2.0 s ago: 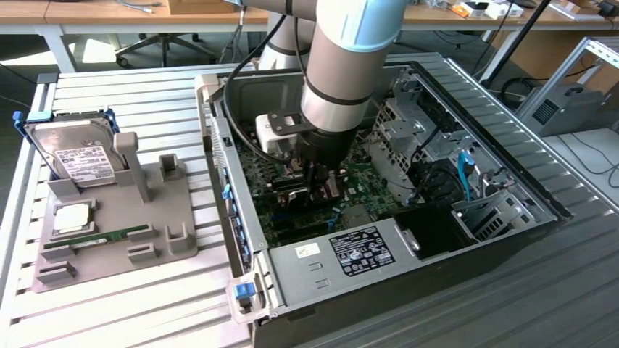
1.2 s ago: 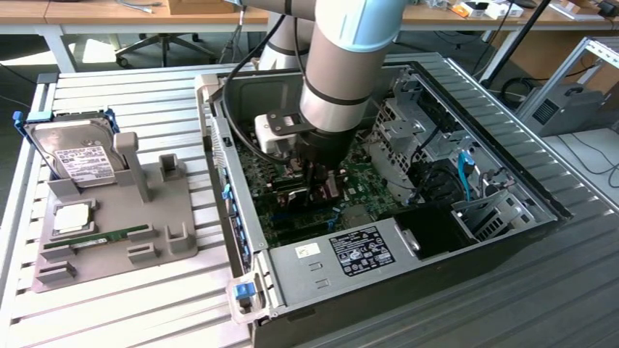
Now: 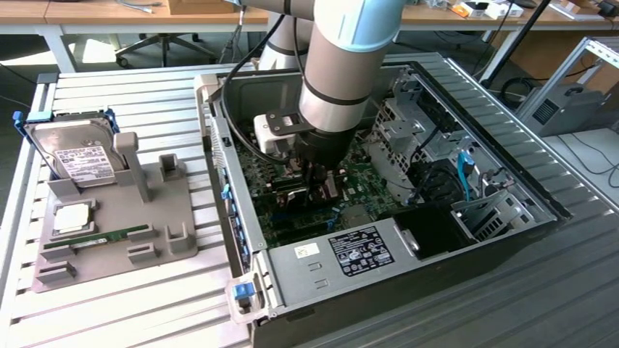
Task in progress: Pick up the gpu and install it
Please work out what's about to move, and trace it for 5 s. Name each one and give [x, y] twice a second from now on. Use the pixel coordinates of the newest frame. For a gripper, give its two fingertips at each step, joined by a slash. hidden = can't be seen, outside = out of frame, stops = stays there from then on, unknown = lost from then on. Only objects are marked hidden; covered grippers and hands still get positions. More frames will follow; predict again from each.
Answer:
black robot gripper: [309, 200]/[308, 194] [309, 201]/[307, 193] [309, 203]/[306, 192] [309, 205]/[306, 191] [309, 201]/[306, 186] [309, 195]/[307, 180] [311, 186]/[308, 171] [313, 177]/[309, 162] [313, 171]/[309, 157] stops

